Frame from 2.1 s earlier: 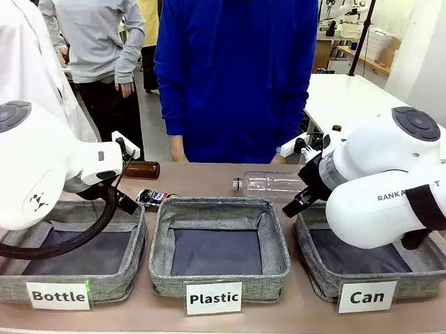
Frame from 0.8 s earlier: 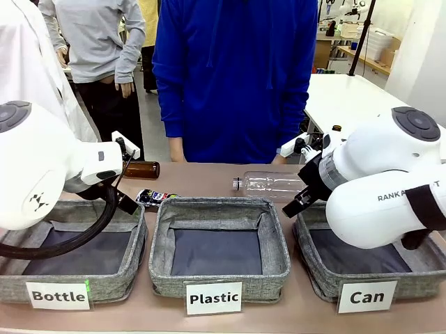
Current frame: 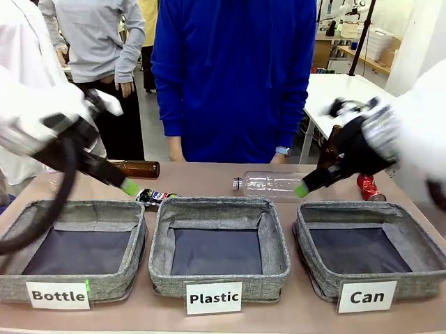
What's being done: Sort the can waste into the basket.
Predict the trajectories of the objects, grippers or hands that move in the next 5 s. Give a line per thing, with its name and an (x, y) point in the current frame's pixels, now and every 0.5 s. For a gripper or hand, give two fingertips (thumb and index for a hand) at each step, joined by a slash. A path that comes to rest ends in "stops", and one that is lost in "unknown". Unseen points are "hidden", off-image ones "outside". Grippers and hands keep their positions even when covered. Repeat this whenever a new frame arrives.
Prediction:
brown glass bottle: (132, 169) (132, 169) (132, 169) (132, 169) (132, 169) (145, 166) (184, 151) (150, 168) (99, 224) (79, 250) (85, 251)
hand on the left: (186, 169)/(180, 177) (186, 169)/(180, 177) (187, 167)/(180, 176) (185, 161)/(177, 171) (165, 139)/(157, 154) (155, 159)/(148, 176) (180, 144)/(176, 161) (141, 162)/(141, 174) (114, 206)/(93, 224) (99, 241)/(69, 235) (125, 203)/(99, 204)
hand on the right: (268, 169)/(274, 179) (267, 169)/(273, 179) (266, 169)/(272, 179) (266, 169)/(272, 179) (266, 169)/(272, 179) (266, 168)/(272, 178) (264, 168)/(270, 178) (264, 168)/(270, 178) (265, 168)/(271, 177) (263, 166)/(269, 175) (257, 167)/(263, 176)
robot's left gripper: (130, 190)/(110, 179) outside outside outside outside outside (59, 141)/(41, 152) (28, 124)/(16, 140) outside outside outside
robot's right gripper: (326, 185)/(301, 191) outside outside outside outside stops

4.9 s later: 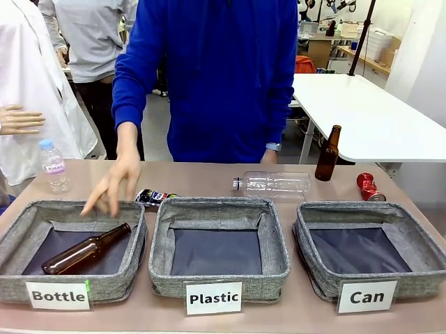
small water bottle with blue cap: (54, 168) (54, 168) (54, 168) (54, 168) (54, 168) (54, 168) (55, 168) (86, 162) (154, 156) (198, 178) (220, 231)
hand on the left: (114, 215)/(82, 214) (169, 157)/(164, 161) (160, 165)/(154, 175) (158, 165)/(152, 174) (151, 160)/(144, 166) (99, 144)/(89, 143) (71, 159)/(52, 154) (93, 164)/(71, 165) (158, 149)/(138, 168) (203, 168)/(184, 193) (213, 191)/(200, 217)
hand on the right: (259, 166)/(266, 175) (247, 168)/(253, 177) (243, 165)/(249, 174) (244, 167)/(251, 176) (247, 167)/(253, 176) (253, 169)/(259, 178) (256, 169)/(263, 178) stops
robot's left gripper: outside outside (77, 130)/(61, 135) (123, 160)/(105, 158) (121, 156)/(99, 155) (154, 169)/(128, 161) (46, 172)/(28, 167) outside outside (104, 150)/(76, 152) (62, 153)/(42, 154)

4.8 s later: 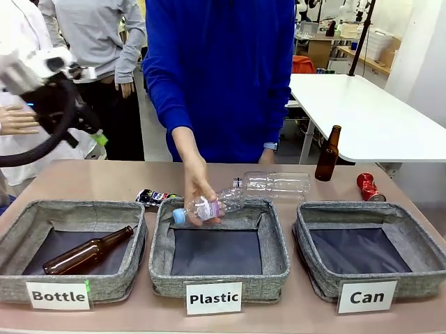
small water bottle with blue cap: (210, 207) (234, 269) stops
brown glass bottle: (328, 155) (328, 155) (328, 155) (328, 155) (328, 155) (328, 155) (328, 155) (328, 155) (328, 155) (325, 154) (309, 147)
hand on the left: (214, 198)/(199, 224) (212, 181)/(201, 205) (195, 151)/(189, 163) (175, 157)/(169, 166) (164, 164)/(158, 173) (160, 165)/(154, 175) (161, 164)/(155, 174) (166, 165)/(159, 175) (172, 166)/(166, 176) (177, 167)/(171, 177) (177, 167)/(170, 176)
hand on the right: (257, 166)/(263, 175) (256, 166)/(262, 175) (252, 167)/(259, 176) (248, 166)/(255, 175) (246, 165)/(253, 174) (246, 164)/(253, 173) (248, 165)/(254, 174) (258, 161)/(265, 169) (274, 154)/(281, 160) (287, 147)/(294, 152) (286, 143)/(296, 149)
robot's left gripper: (103, 145)/(78, 146) outside (3, 183)/outside (129, 149)/(105, 143) (155, 145)/(134, 135) (156, 145)/(137, 134) (154, 173)/(156, 155) (147, 191)/(157, 170) (154, 196)/(162, 177) (155, 209)/(163, 190) (158, 207)/(162, 199)

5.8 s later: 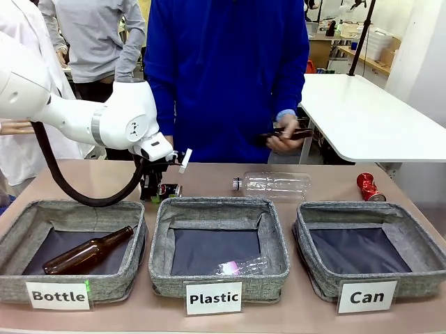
crushed black can: (161, 191) (129, 181) (97, 170) (65, 159) hidden hidden hidden hidden (146, 109) (268, 134) (302, 165)
brown glass bottle: (282, 136) (254, 138) (226, 140) (199, 142) (105, 197) (69, 232) (69, 243) (70, 242) (70, 242) (70, 242) hidden
hand on the left: (176, 166)/(170, 175) (188, 155)/(179, 169) (199, 144)/(188, 162) (210, 133)/(197, 155) (123, 182)/(92, 194) (93, 217)/(59, 225) (125, 196)/(101, 203) (174, 143)/(169, 149) (159, 166)/(152, 174) (153, 166)/(146, 175) (155, 166)/(149, 175)
hand on the right: (284, 137)/(298, 144) (271, 140)/(282, 147) (259, 142)/(267, 150) (247, 145)/(252, 152) (262, 163)/(270, 169) (265, 163)/(272, 168) (259, 163)/(265, 170) (249, 166)/(256, 175) (242, 165)/(249, 174) stops
robot's left gripper: (157, 201)/(158, 197) (146, 162)/(146, 162) (64, 182)/(64, 182) (75, 185)/(75, 185) outside outside outside outside (163, 138)/(163, 138) (273, 162)/(273, 162) (347, 209)/(347, 209)

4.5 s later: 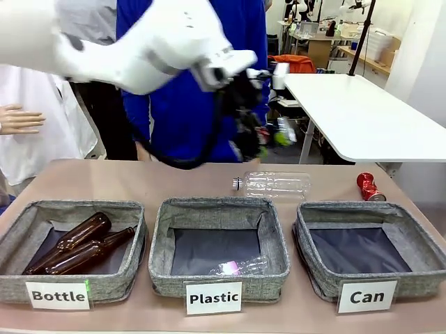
crushed black can: (268, 134) (302, 165) (336, 195) (363, 223) (360, 237) (358, 245) stops
large clear plastic bottle: (273, 184) (273, 184) (273, 184) (273, 184) (273, 184) (273, 184) (259, 167) (238, 151) (233, 170) (229, 192) (225, 221)
hand on the left: (153, 166)/(146, 175) (155, 166)/(149, 175) (158, 166)/(151, 175) (161, 166)/(155, 175) (171, 166)/(165, 175) (178, 166)/(171, 175) (180, 165)/(173, 174) (178, 165)/(172, 174) stops
hand on the right: (240, 166)/(247, 174) (241, 164)/(249, 172) (242, 163)/(251, 170) (244, 162)/(253, 169) (248, 160)/(260, 172) (252, 166)/(260, 181) (250, 154)/(248, 178) (249, 136)/(234, 165) (258, 156)/(237, 176) (261, 165)/(238, 177) (256, 159)/(236, 163)
robot's left gripper: (273, 162)/(273, 162) (347, 209)/(347, 209) (361, 232)/(362, 229) (354, 240)/(360, 221) (350, 232)/(356, 213) (301, 180)/(306, 170) (204, 130)/(203, 123) (58, 157)/(55, 165) outside/(1, 169) (7, 144)/(9, 166) (6, 145)/(8, 168)
robot's right gripper: outside outside outside outside outside outside outside (391, 183)/(395, 146) (382, 178)/(391, 138) (379, 180)/(387, 140) (379, 181)/(387, 141)

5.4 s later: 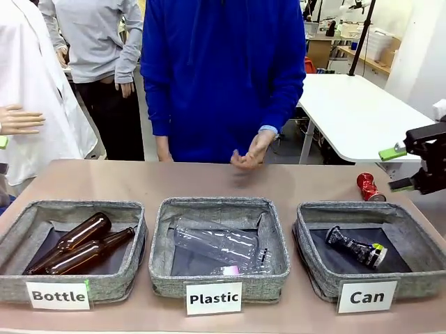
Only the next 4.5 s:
hand on the left: (175, 166)/(168, 175) (167, 169)/(160, 178) (155, 170)/(149, 180) (155, 172)/(148, 181) (161, 172)/(155, 181) (168, 171)/(162, 180) (182, 169)/(176, 178) (184, 168)/(178, 177) stops
hand on the right: (252, 154)/(235, 152) (253, 167)/(259, 176) (244, 167)/(250, 176) (247, 169)/(254, 178) (252, 168)/(258, 177) (256, 168)/(263, 177) (267, 172)/(273, 181) (271, 172)/(277, 181) stops
robot's right gripper: (390, 186)/(380, 156) (445, 170)/(408, 163) outside/(413, 161) (418, 153)/(388, 157) (397, 166)/(371, 169) (378, 181)/(355, 182) (376, 186)/(353, 187) (372, 190)/(356, 191) (368, 191)/(361, 191) (369, 194)/(359, 194)

